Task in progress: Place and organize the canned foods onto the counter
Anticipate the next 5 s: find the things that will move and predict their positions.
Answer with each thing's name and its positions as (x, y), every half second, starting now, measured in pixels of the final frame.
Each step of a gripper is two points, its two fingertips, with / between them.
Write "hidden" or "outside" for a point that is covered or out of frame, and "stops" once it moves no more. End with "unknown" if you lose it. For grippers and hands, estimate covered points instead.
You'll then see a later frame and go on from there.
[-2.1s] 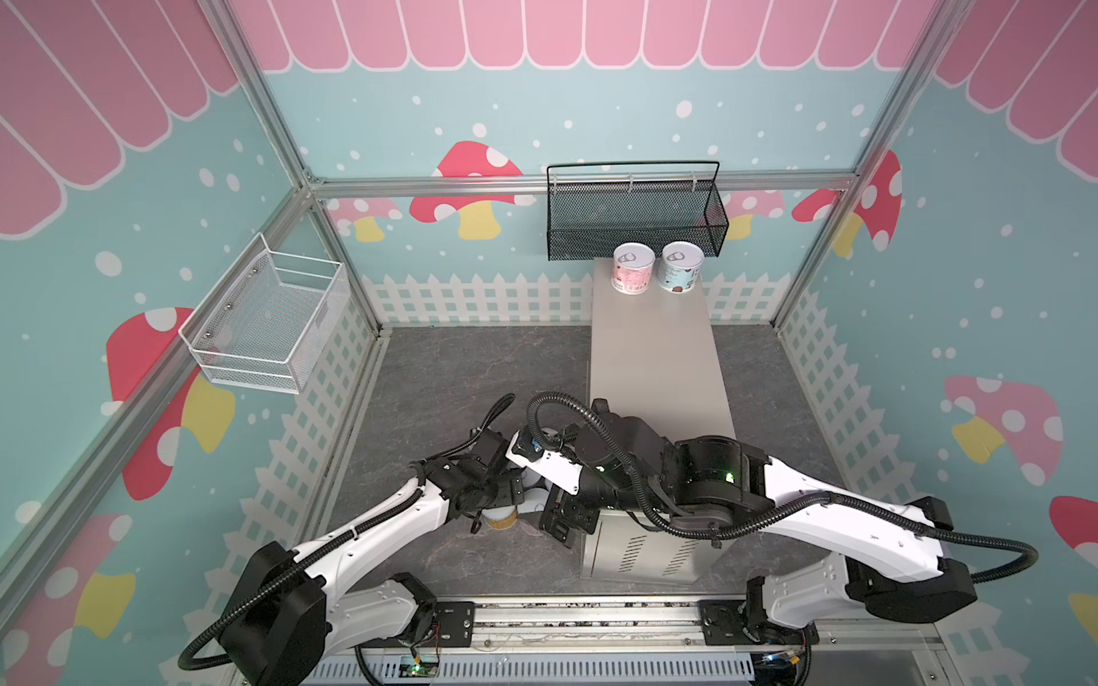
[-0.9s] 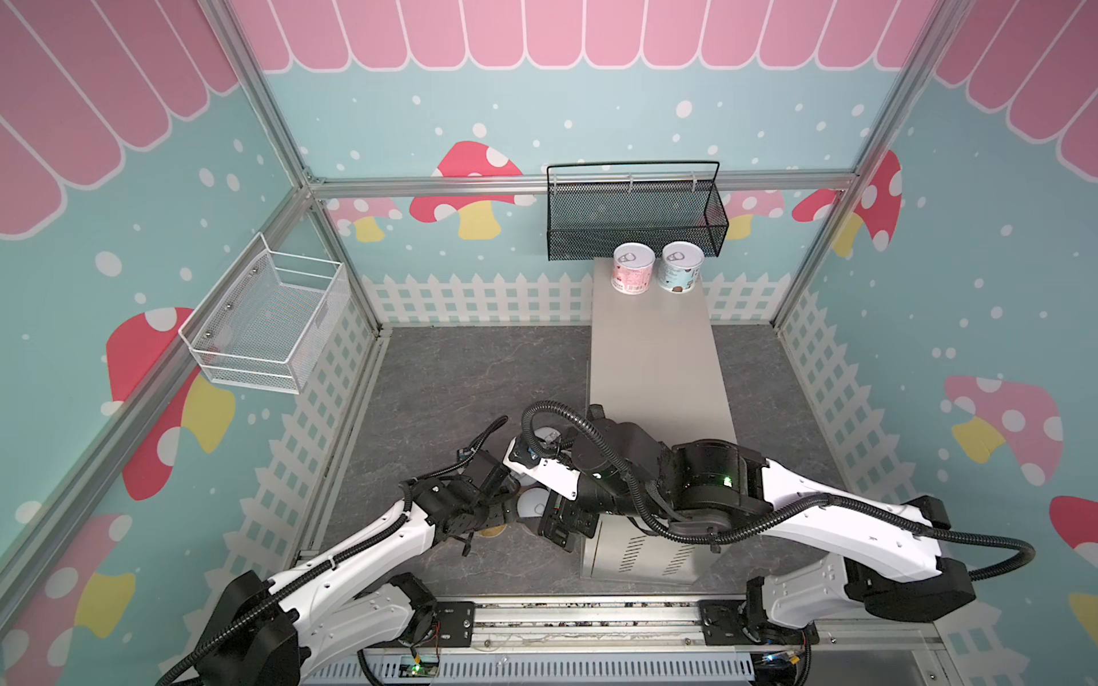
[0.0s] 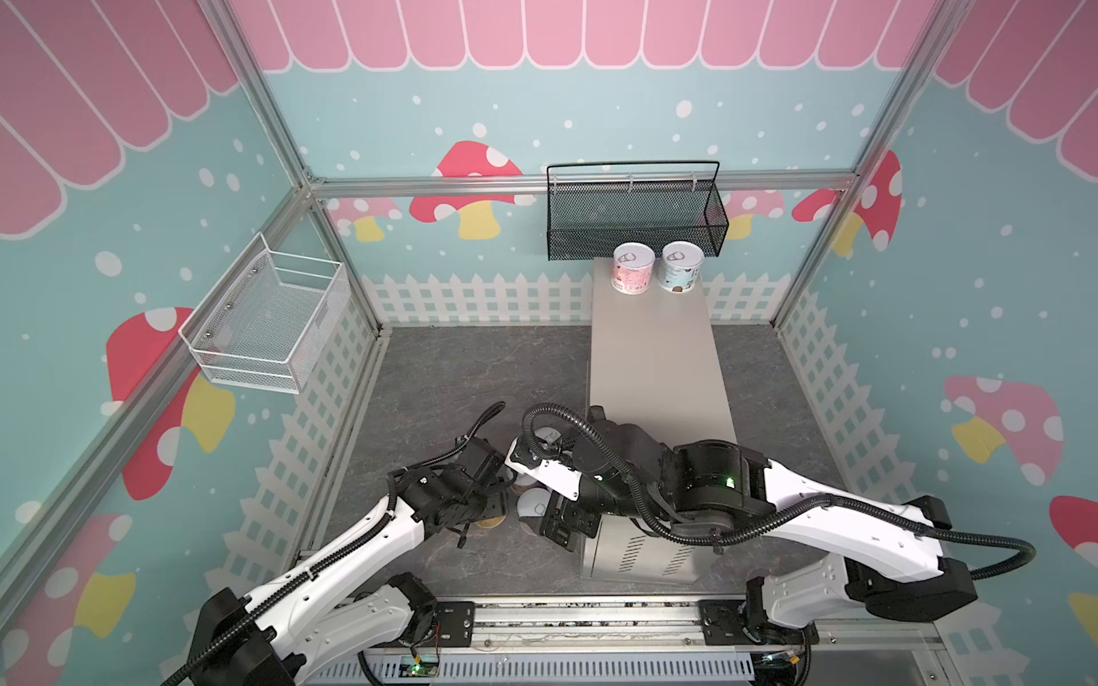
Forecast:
yellow can: (489, 511) (494, 465) (498, 446) (500, 439) (506, 442) (511, 444) (521, 432) (594, 411) (668, 403) (667, 412) (670, 414)
robot's left gripper: (470, 504)/(503, 497) (473, 460)/(507, 458) (479, 440)/(513, 443) (474, 433)/(506, 441) (486, 435)/(513, 448) (494, 440)/(519, 453) (497, 434)/(522, 448) (485, 413)/(524, 433) (508, 411)/(545, 436) (524, 417)/(559, 445) (521, 420)/(555, 449)
robot's right gripper: (524, 519)/(547, 453) (546, 513)/(569, 445) (552, 502)/(578, 434) (550, 501)/(576, 430) (520, 491)/(544, 417) (500, 479)/(527, 409) (503, 469)/(525, 416) (576, 427)/(611, 391) (655, 419)/(697, 392) (641, 428)/(682, 400) (640, 431)/(686, 404)

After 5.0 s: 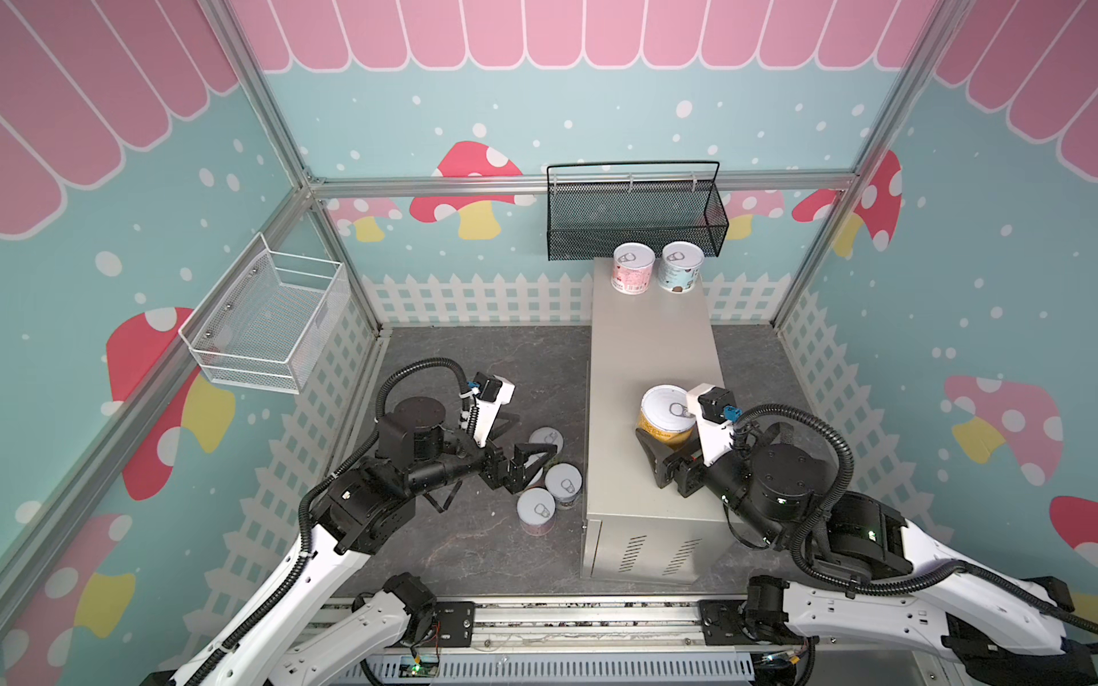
yellow can: (669, 415) (676, 404) (677, 382) (682, 354) (688, 331) (686, 312) (684, 309) (681, 297) stops
robot's left gripper: (521, 420)/(555, 450) (521, 419)/(556, 448) (520, 419)/(555, 449) (519, 419)/(554, 450) (520, 420)/(554, 450) (522, 421)/(555, 452) (549, 407)/(575, 449) (545, 418)/(570, 462) stops
robot's right gripper: (639, 431)/(685, 403) (646, 431)/(689, 406) (661, 385)/(708, 367) (661, 361)/(705, 348) (674, 328)/(714, 318) (668, 314)/(704, 304) stops

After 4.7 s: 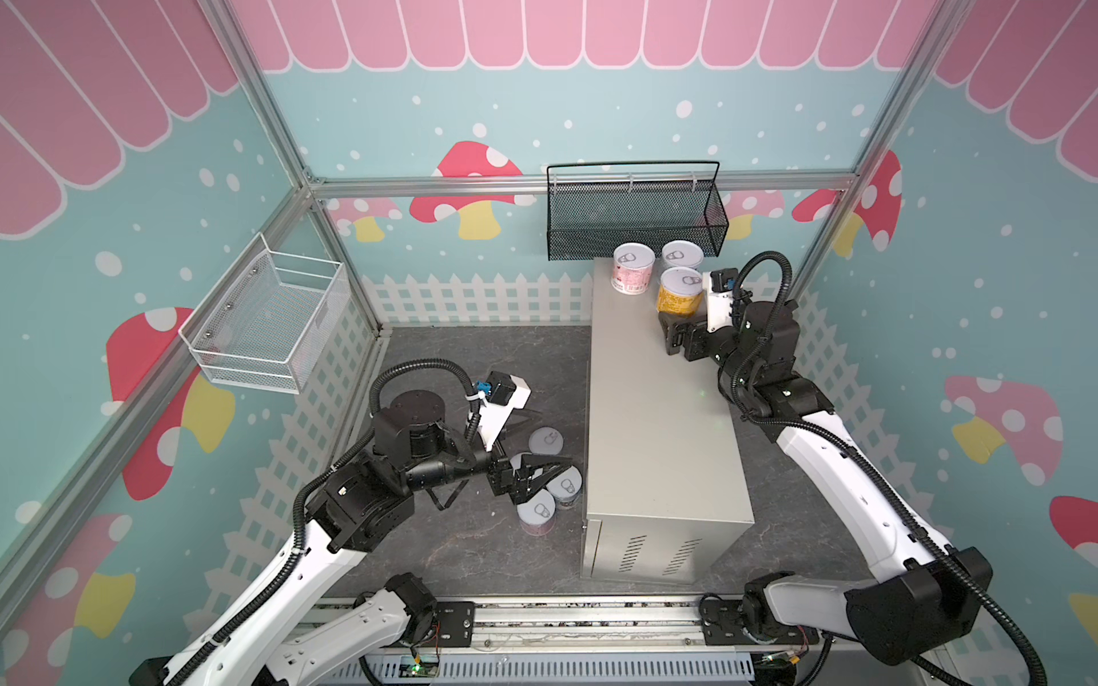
robot's left gripper: (544, 419)/(570, 462) (544, 419)/(570, 462) (544, 419)/(570, 462) (544, 420)/(570, 463) (544, 420)/(570, 463) (544, 420)/(570, 463) (544, 420)/(570, 463) (544, 420)/(570, 463) (544, 420)/(570, 463) (542, 418)/(571, 459) (499, 434)/(543, 450)
robot's right gripper: (661, 314)/(708, 302) (662, 297)/(710, 285) (659, 294)/(703, 283) (664, 294)/(706, 283) (667, 297)/(707, 287) (669, 297)/(709, 287) (669, 297)/(710, 286) (671, 297)/(711, 286) (669, 298)/(718, 284) (707, 293)/(765, 280) (718, 357)/(772, 333)

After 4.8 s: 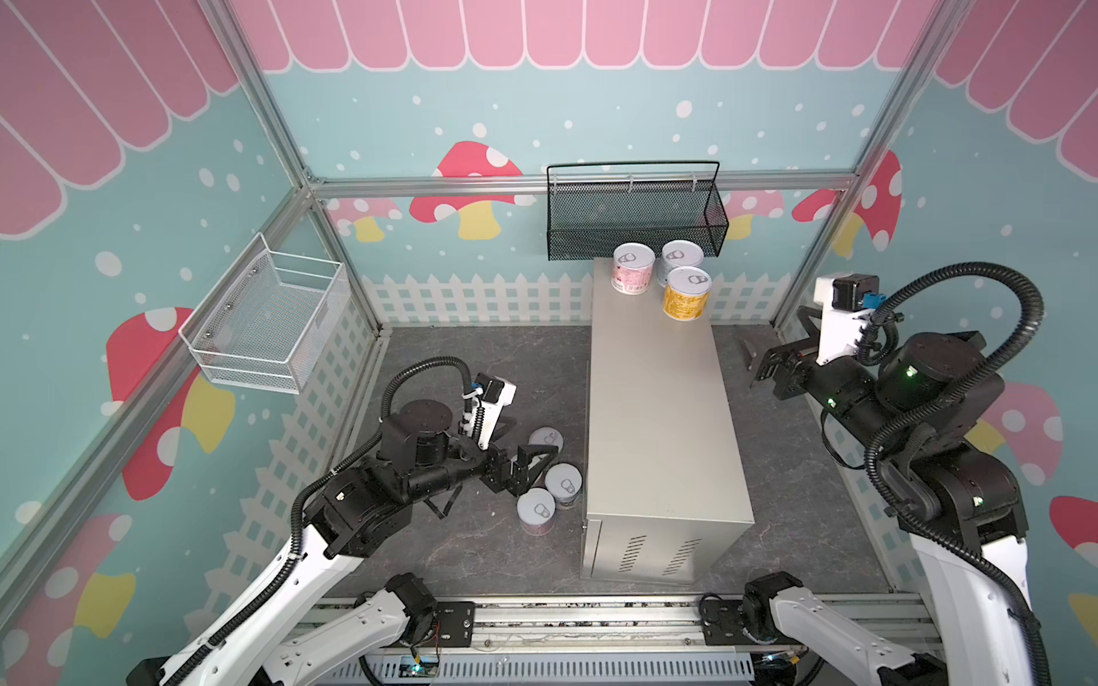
peach-orange can: (525, 473) (525, 473) (525, 473) (525, 473) (524, 474) (521, 475) (511, 457) (501, 427) (527, 415) (572, 405) (613, 394)
robot's left gripper: (518, 423)/(556, 451) (489, 452)/(536, 458) (497, 475)/(542, 475) (499, 475)/(544, 475) (500, 470)/(543, 468) (503, 471)/(538, 470) (491, 458)/(524, 457) (480, 419)/(517, 422) (509, 403)/(545, 419) (566, 401)/(604, 427) (594, 393)/(632, 420)
robot's right gripper: (734, 327)/(795, 310) (691, 375)/(733, 346) (663, 411)/(695, 367) (578, 447)/(609, 392) (556, 474)/(589, 414) (561, 481)/(596, 423) (570, 475)/(607, 418) (599, 443)/(649, 398) (669, 425)/(731, 401) (679, 440)/(738, 422) (680, 447)/(737, 428)

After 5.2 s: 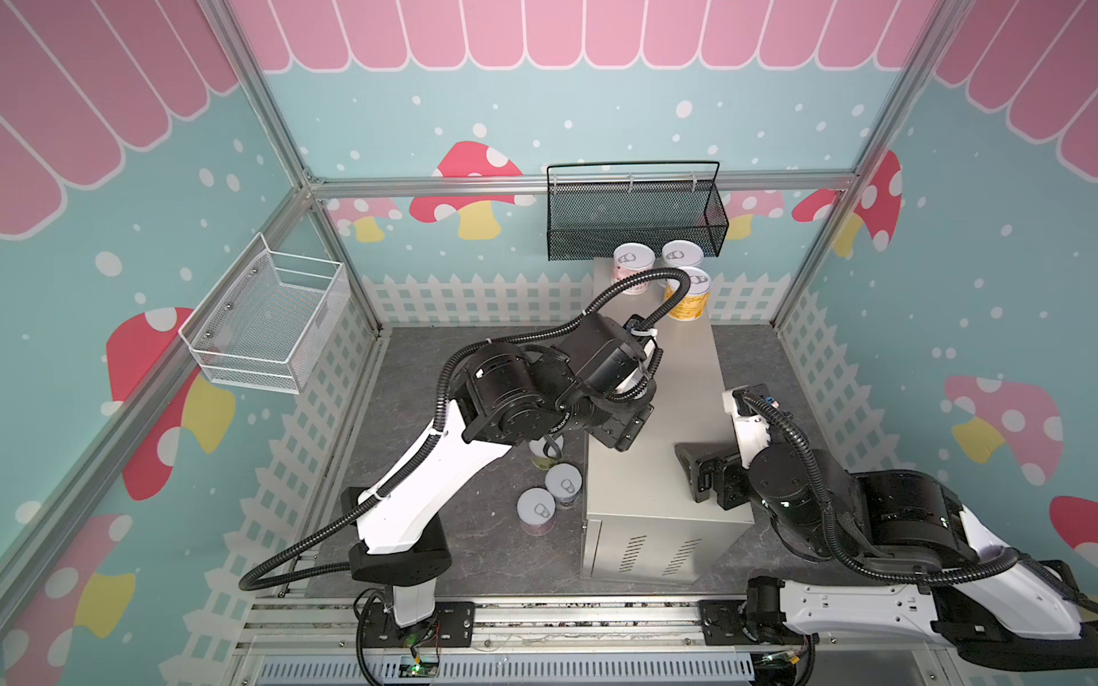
peach-orange can: (628, 389) (635, 394) (631, 402) (635, 388) (645, 361) (652, 339) (652, 333) (646, 320) (641, 309) stops
robot's left gripper: (603, 387)/(643, 416) (608, 384)/(654, 420) (590, 399)/(630, 435) (611, 394)/(642, 421) (620, 363)/(652, 386) (622, 339)/(659, 363) (630, 329)/(671, 354) (626, 319)/(658, 338) (626, 305)/(657, 322) stops

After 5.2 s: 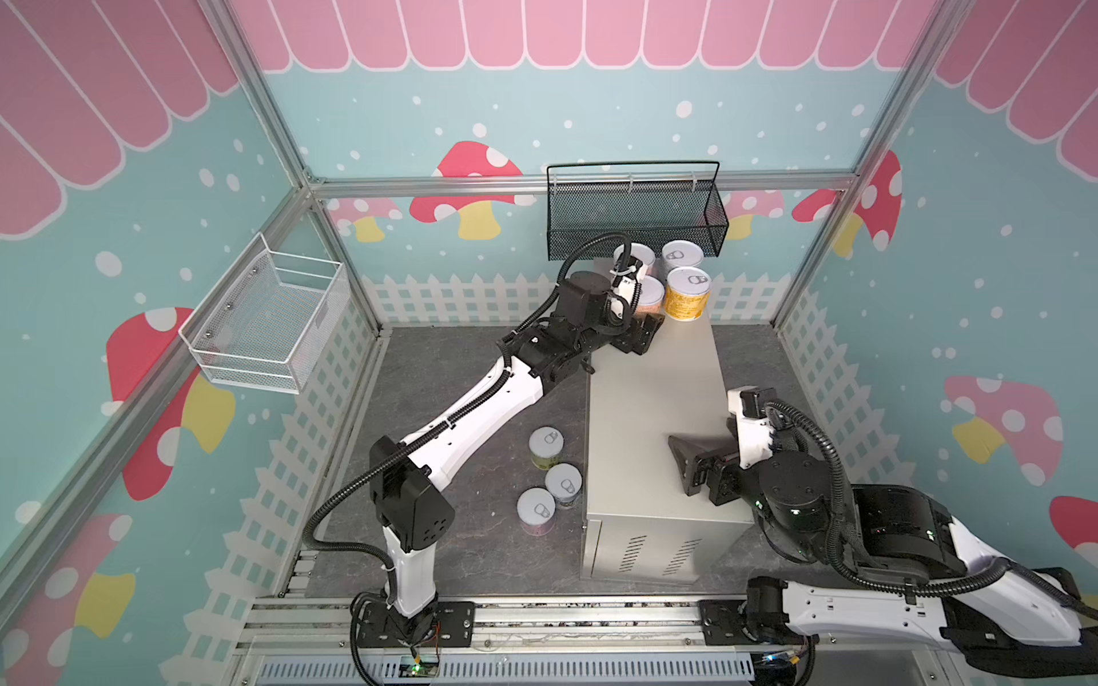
robot's left gripper: (623, 297)/(661, 319) (597, 318)/(641, 341) (536, 351)/(583, 381) (521, 379)/(565, 413) (534, 386)/(573, 423) (540, 389)/(578, 426) (544, 390)/(581, 426) (563, 389)/(594, 431) (575, 395)/(601, 440) stops
robot's right gripper: (670, 440)/(725, 424) (668, 439)/(723, 422) (649, 410)/(708, 388) (691, 312)/(754, 298) (707, 305)/(759, 295) (714, 309)/(760, 301) (725, 295)/(769, 293) (717, 294)/(760, 293) (711, 296)/(752, 293) stops

